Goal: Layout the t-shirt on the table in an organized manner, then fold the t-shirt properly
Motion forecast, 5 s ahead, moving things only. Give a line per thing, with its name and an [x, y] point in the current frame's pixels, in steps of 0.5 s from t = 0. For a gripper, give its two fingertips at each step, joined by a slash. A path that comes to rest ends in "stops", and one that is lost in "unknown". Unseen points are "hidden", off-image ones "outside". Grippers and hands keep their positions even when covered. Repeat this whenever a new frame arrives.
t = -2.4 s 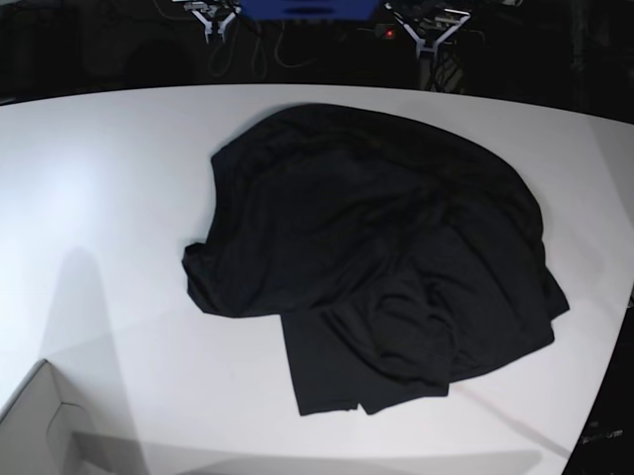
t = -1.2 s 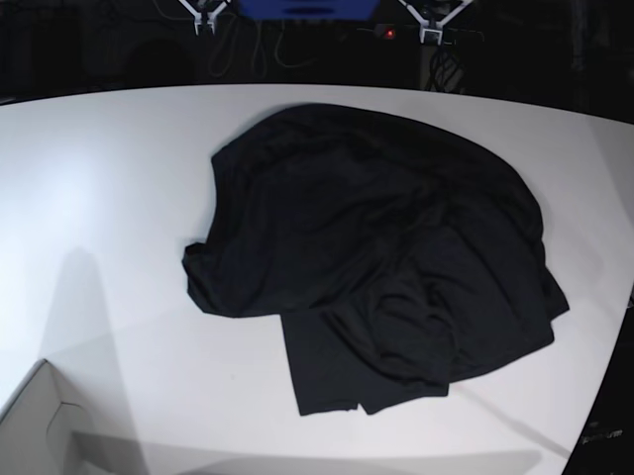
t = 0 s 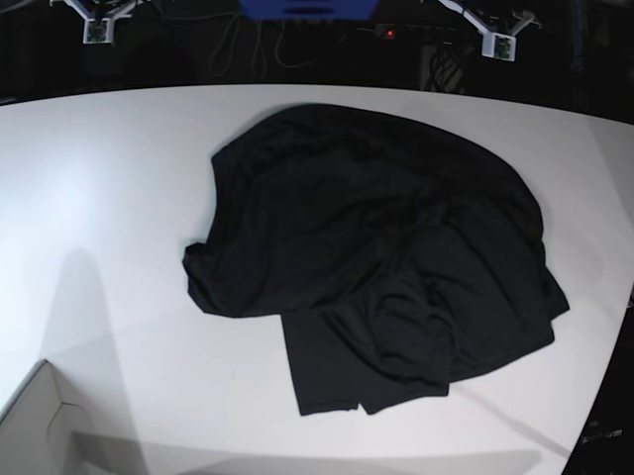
black t-shirt: [374, 249] [374, 249] [374, 249] [373, 251] [356, 255] [316, 245] [315, 243] [315, 242] [319, 239] [321, 236] [319, 230]
robot's left gripper: [459, 52]/[459, 52] [505, 95]/[505, 95] [516, 87]/[496, 88] [582, 123]/[553, 130] [632, 226]/[606, 238] [575, 187]/[553, 201] [540, 226]/[518, 239] [528, 247]/[528, 247] [580, 198]/[580, 199] [609, 182]/[608, 182] [586, 162]/[585, 163]
robot's right gripper: [118, 39]/[116, 39] [124, 122]/[123, 122] [228, 149]/[199, 153] [231, 173]/[202, 177] [149, 177]/[147, 177] [99, 162]/[96, 162] [97, 153]/[95, 152] [96, 150]/[94, 149] [96, 151]/[94, 150] [97, 154]/[94, 153] [97, 129]/[95, 129]

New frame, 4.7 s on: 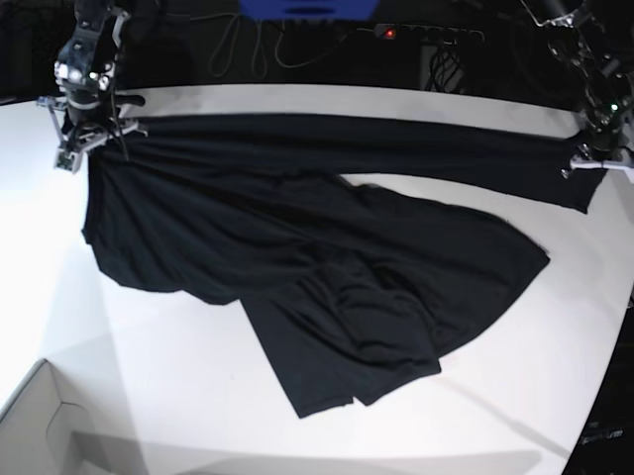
black t-shirt: [321, 235] [318, 228] [318, 227] [318, 227] [319, 227] [320, 227] [323, 220] [328, 209] stops
robot's left gripper: [596, 168]/[595, 169] [595, 174]/[594, 175] [601, 170]/[592, 177] [607, 211]/[595, 223] [566, 245]/[533, 270] [545, 254]/[534, 262] [584, 258]/[584, 258] [612, 195]/[612, 196] [606, 193]/[606, 193] [608, 186]/[601, 195] [617, 190]/[604, 206]
robot's right gripper: [97, 141]/[94, 140] [97, 128]/[95, 127] [97, 127]/[94, 126] [97, 128]/[95, 127] [97, 128]/[95, 127] [97, 128]/[95, 127] [97, 130]/[95, 129] [99, 132]/[97, 132] [101, 136]/[98, 135] [98, 146]/[87, 143] [99, 141]/[76, 134]

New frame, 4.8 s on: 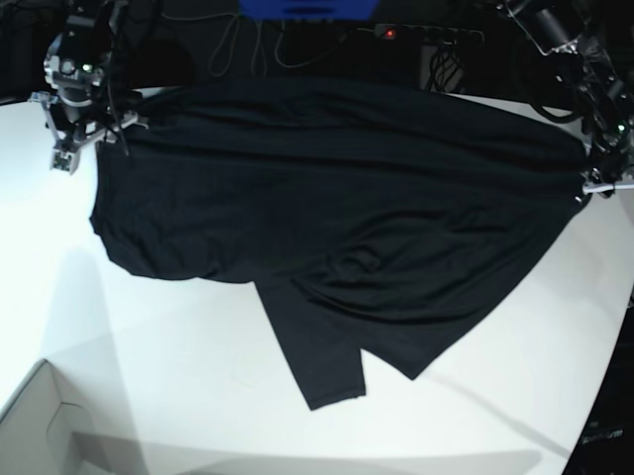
black t-shirt: [329, 209] [330, 209] [331, 209] [335, 210] [340, 211] [346, 212] stops
robot's left gripper: [610, 186]/[602, 196] outside/[626, 263] [448, 377]/[423, 377] [444, 357]/[420, 357] [466, 333]/[464, 333] [545, 342]/[543, 343] [542, 297]/[541, 298] [543, 284]/[541, 285] [543, 278]/[542, 279] stops
robot's right gripper: [103, 142]/[81, 135] [70, 154]/[48, 145] [77, 158]/[54, 151] [76, 153]/[54, 146] [77, 155]/[54, 148] [66, 182]/[44, 175] [123, 269]/[99, 272] [254, 321]/[226, 335] [331, 325]/[304, 337] [319, 319]/[293, 329] [310, 312]/[306, 313]

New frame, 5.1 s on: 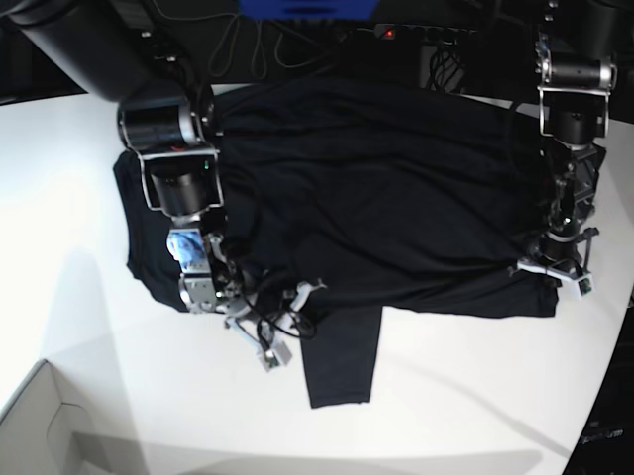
black t-shirt: [348, 210] [348, 213] [352, 217] [355, 228] [357, 226] [355, 218] [355, 218] [352, 218] [347, 219] [336, 227] [336, 230]
robot's left gripper: [544, 274]/[542, 275] [544, 268]/[543, 269] [544, 267]/[543, 267] [544, 267]/[543, 267] [540, 262]/[539, 263] [539, 259]/[538, 260] [538, 259]/[537, 259] [534, 265]/[533, 266] [526, 292]/[525, 293] [535, 354]/[533, 354] [521, 389]/[516, 391]
robot's right gripper: [308, 319]/[307, 319] [314, 358]/[313, 358] [367, 434]/[366, 435] outside outside [454, 444]/outside [271, 381]/[240, 394] [204, 317]/[175, 327] [168, 311]/[166, 312] [135, 328]/[134, 328] [137, 319]/[134, 319]

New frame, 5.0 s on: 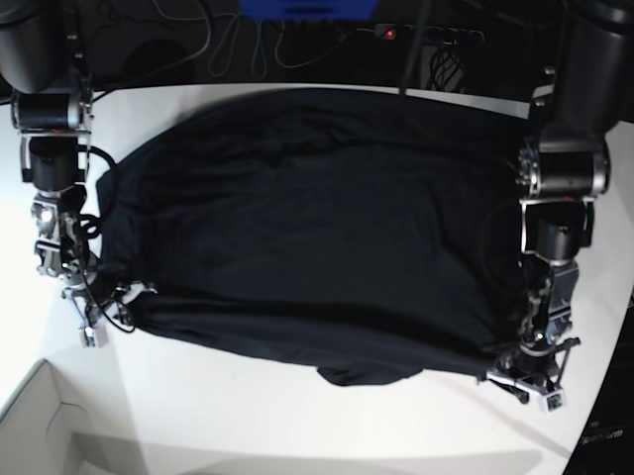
robot's left gripper: [521, 389]/[516, 391] [555, 382]/[526, 393] [518, 263]/[489, 275] [537, 241]/[509, 251] [538, 240]/[510, 250] [538, 238]/[510, 248] [539, 234]/[511, 243] [550, 323]/[518, 334] [527, 295]/[499, 308] [516, 290]/[488, 302] [532, 279]/[502, 289]
robot's right gripper: [137, 319]/[134, 319] [115, 334]/[86, 331] [197, 374]/[184, 376] [292, 358]/[291, 358] [197, 359]/[196, 359] [260, 376]/[258, 376] [301, 365]/[300, 365] [188, 392]/[187, 392] [136, 284]/[134, 284] [114, 223]/[113, 223] [88, 229]/[87, 229]

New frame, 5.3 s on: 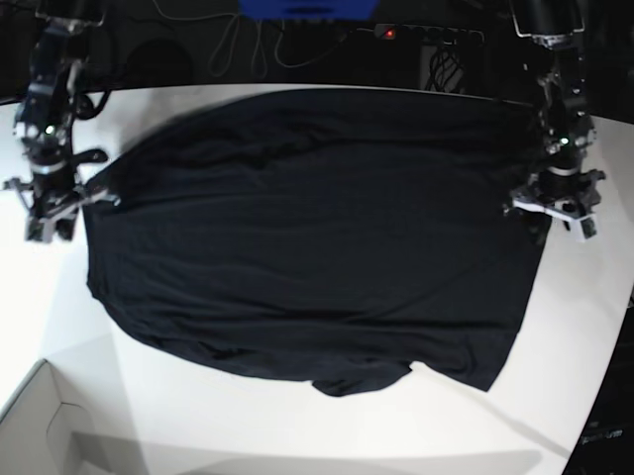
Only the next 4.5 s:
robot's left gripper: [561, 231]/[531, 241] [584, 214]/[556, 227] [596, 198]/[569, 211] [592, 177]/[564, 189] [554, 118]/[521, 126] [571, 100]/[534, 112] [571, 112]/[535, 122] [562, 113]/[546, 118] [557, 117]/[555, 117] [557, 117]/[555, 118]
robot's right gripper: [69, 236]/[68, 236] [121, 176]/[119, 176] [98, 158]/[96, 157] [87, 183]/[85, 182] [127, 136]/[110, 138] [133, 121]/[108, 124] [133, 122]/[108, 125] [133, 122]/[108, 125] [166, 109]/[132, 114] [174, 114]/[141, 117]

